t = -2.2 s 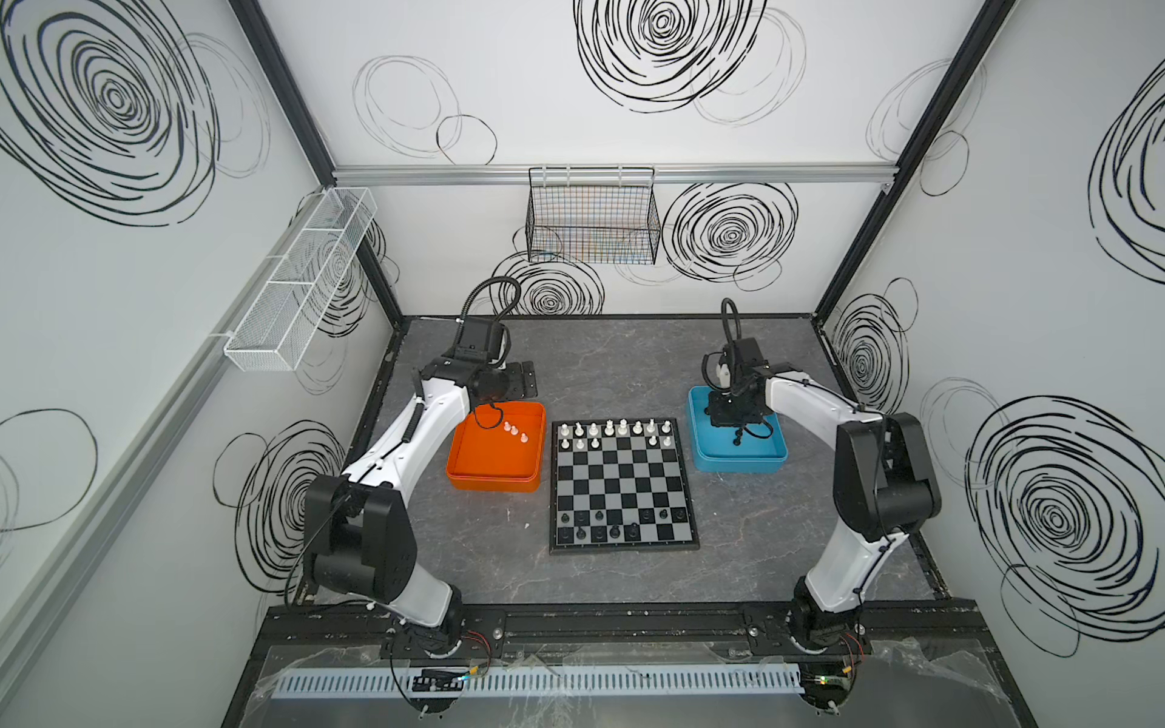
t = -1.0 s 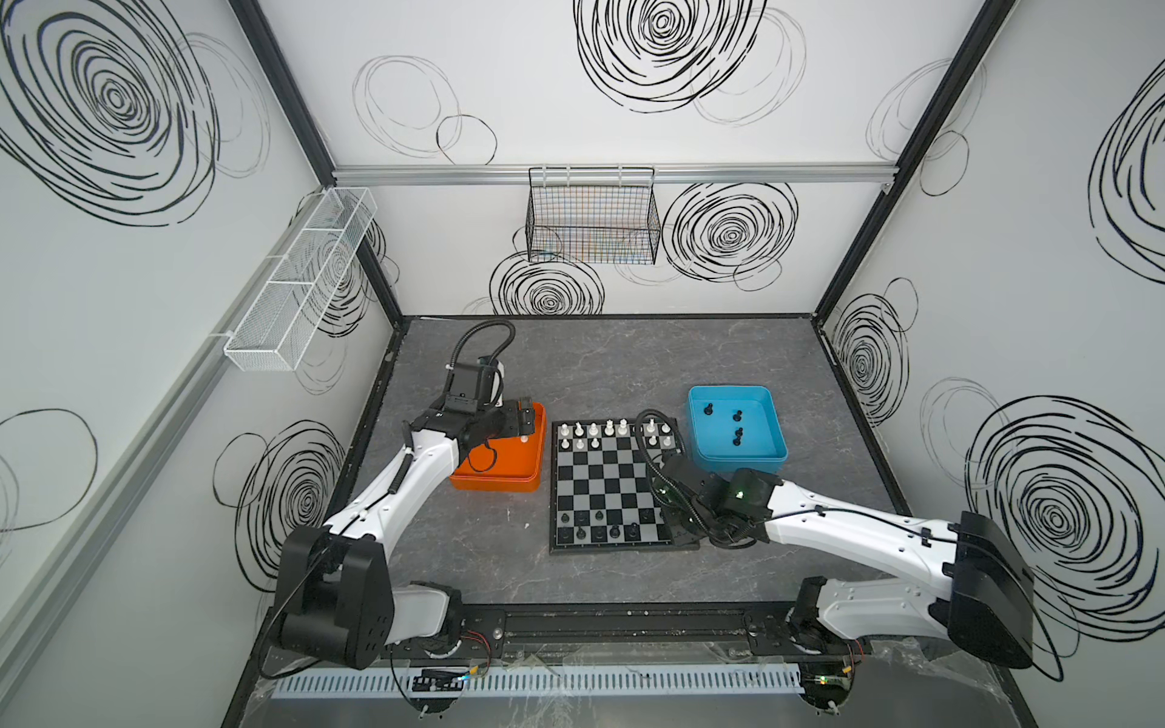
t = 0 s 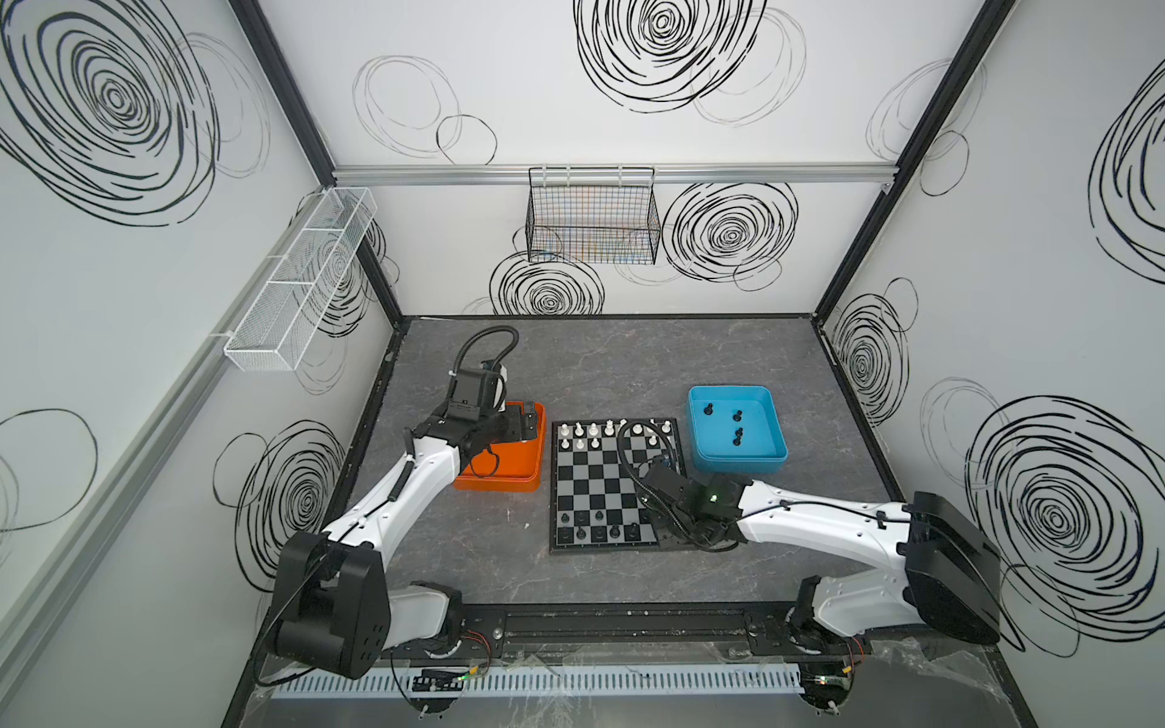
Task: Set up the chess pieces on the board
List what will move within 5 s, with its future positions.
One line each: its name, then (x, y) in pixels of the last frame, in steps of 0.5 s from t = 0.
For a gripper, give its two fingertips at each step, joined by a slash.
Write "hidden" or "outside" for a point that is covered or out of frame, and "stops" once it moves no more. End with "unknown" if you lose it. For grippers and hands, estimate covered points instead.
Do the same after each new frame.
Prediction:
right gripper: (661, 521)/(668, 515) (659, 517)/(667, 514) (659, 517)/(666, 513) (659, 517)/(666, 513) (659, 517)/(666, 513) (659, 517)/(666, 513) (658, 514)/(667, 503) (662, 489)/(662, 472) (682, 448)/(680, 431) (691, 437)/(689, 421) (692, 436)/(690, 420)

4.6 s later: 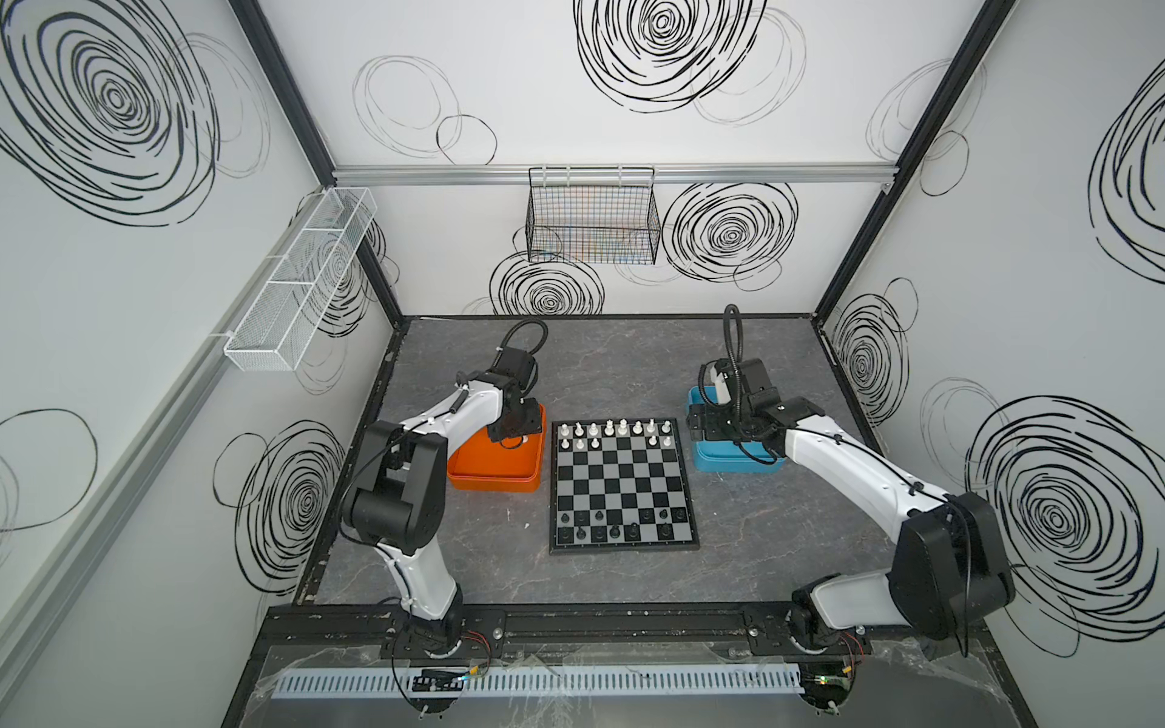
left gripper: (535, 428)/(517, 433) (533, 430)/(518, 434) (531, 433)/(518, 436) (529, 435)/(519, 437) (524, 431)/(514, 432) (556, 429)/(548, 430) (596, 437)/(589, 436) (610, 443)/(603, 442) stops

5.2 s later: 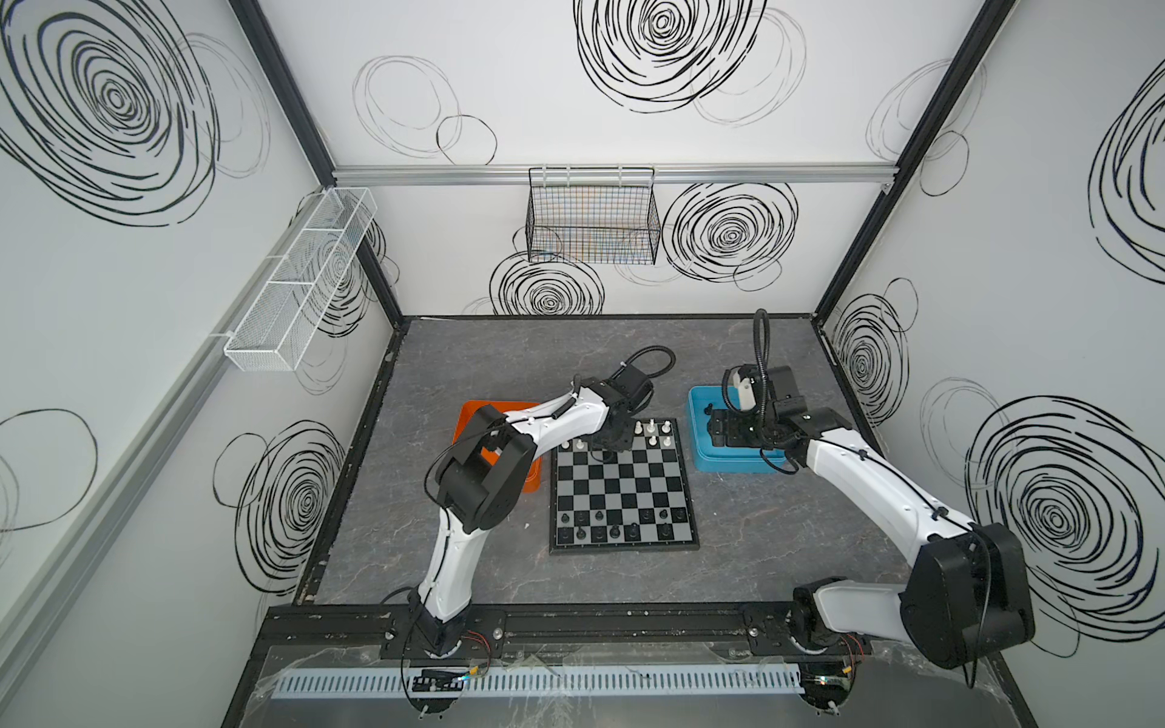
left gripper: (617, 446)/(601, 440) (624, 422)/(606, 420) (555, 391)/(553, 409) (537, 390)/(537, 407) (526, 389)/(528, 406) (526, 389)/(528, 406) (527, 389)/(528, 406) (527, 389)/(528, 406) (529, 391)/(529, 407) stops
right gripper: (712, 442)/(712, 426) (717, 431)/(717, 415) (708, 411)/(708, 395) (707, 411)/(713, 399) (706, 411)/(715, 404) (704, 411)/(713, 407) (706, 406)/(713, 402) (707, 399)/(714, 395) (694, 419)/(701, 415) (657, 506)/(663, 500) (651, 533)/(657, 528)

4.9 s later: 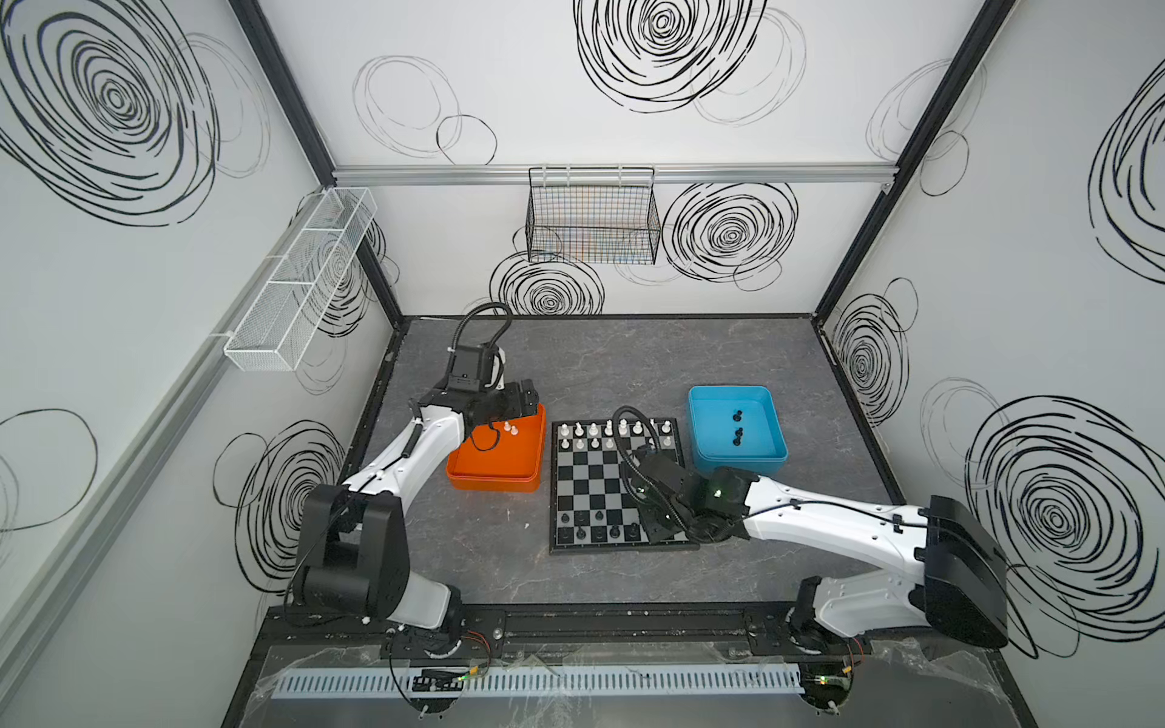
left gripper: (535, 395)/(535, 413) (536, 396)/(536, 414) (537, 397)/(537, 415) (537, 397)/(538, 415) (537, 397)/(539, 415) (537, 397)/(539, 415) (538, 397)/(538, 415) (533, 399)/(535, 418) (525, 409)/(526, 424) (520, 414)/(514, 426) (515, 419)/(503, 427)
right gripper: (652, 533)/(657, 528) (649, 533)/(655, 528) (647, 533)/(654, 528) (645, 533)/(653, 528) (644, 533)/(652, 528) (644, 534)/(652, 527) (642, 532)/(650, 522) (646, 503)/(645, 487) (681, 450)/(680, 432) (694, 445)/(692, 428) (706, 440)/(704, 424)

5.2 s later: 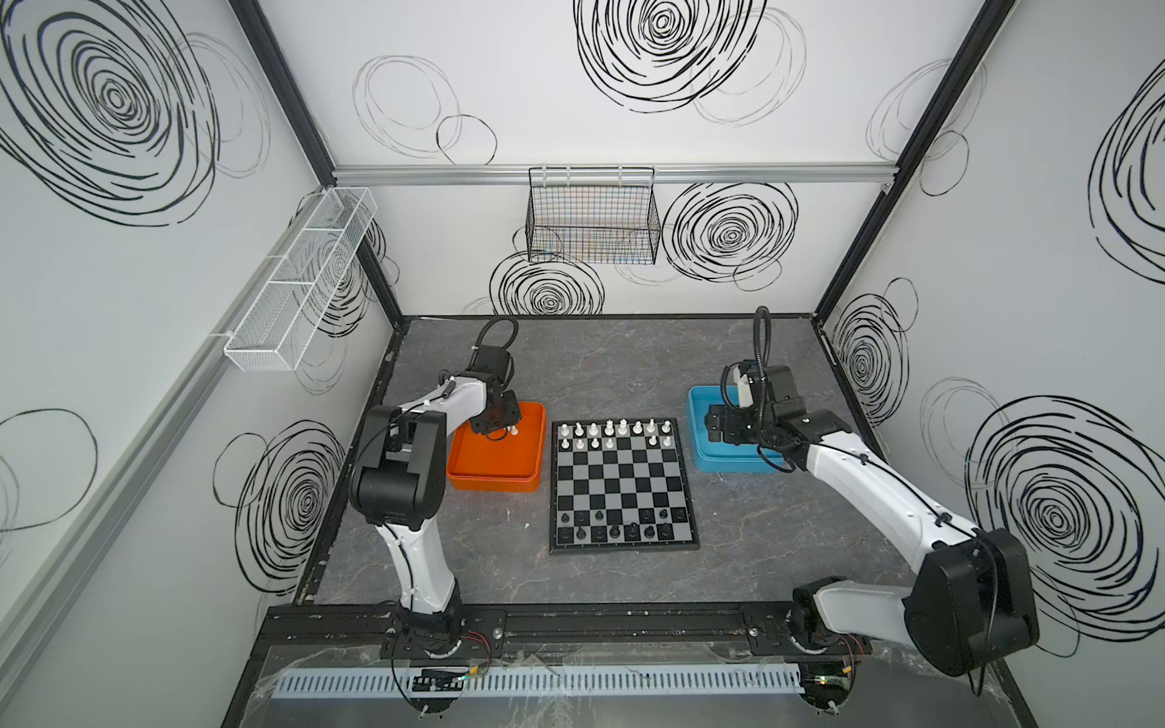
left gripper: (513, 420)/(499, 428) (513, 423)/(502, 428) (510, 425)/(503, 427) (512, 422)/(505, 424) (542, 418)/(535, 419) (606, 432)/(599, 430) (625, 438)/(618, 436) stops

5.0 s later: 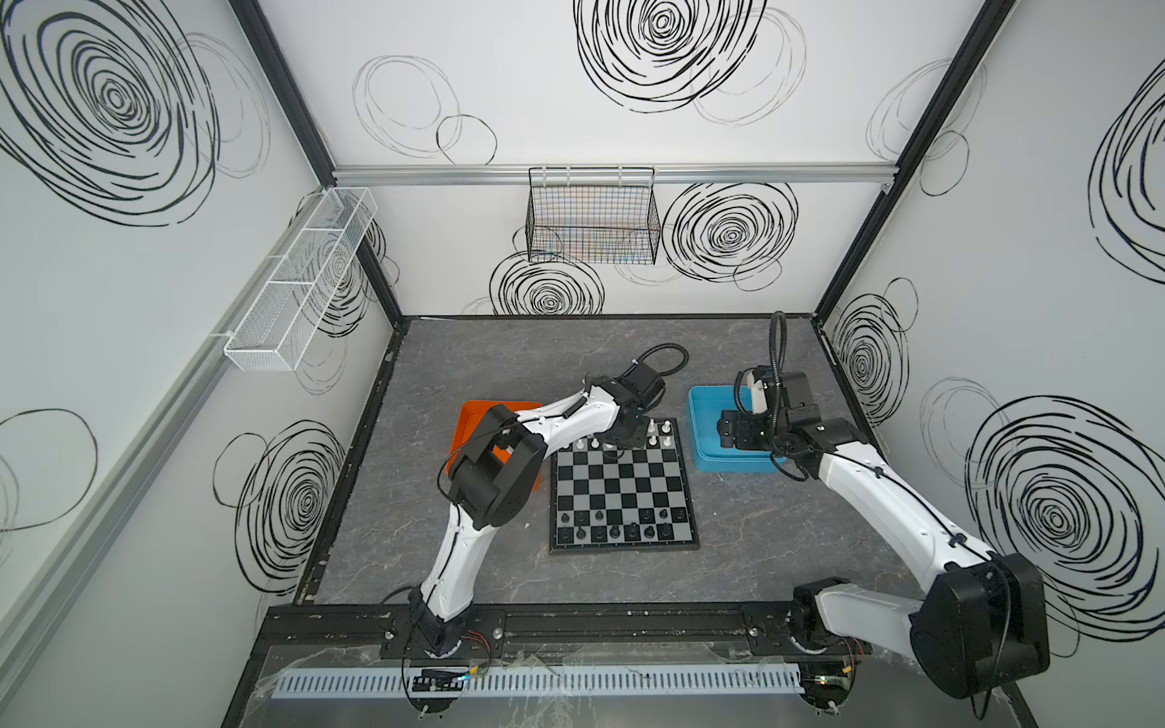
left gripper: (626, 444)/(619, 442) (628, 444)/(617, 441) (634, 439)/(619, 435) (633, 411)/(622, 419) (570, 360)/(568, 379) (541, 365)/(541, 382) (528, 368)/(531, 384) (526, 367)/(529, 382) (538, 370)/(540, 385) (550, 373)/(550, 389) (550, 373)/(550, 389)
right gripper: (721, 444)/(721, 426) (721, 444)/(721, 426) (721, 444)/(721, 426) (726, 435)/(726, 417) (732, 421)/(732, 403) (723, 417)/(725, 400) (723, 416)/(726, 402) (730, 419)/(736, 408) (736, 421)/(742, 412) stops

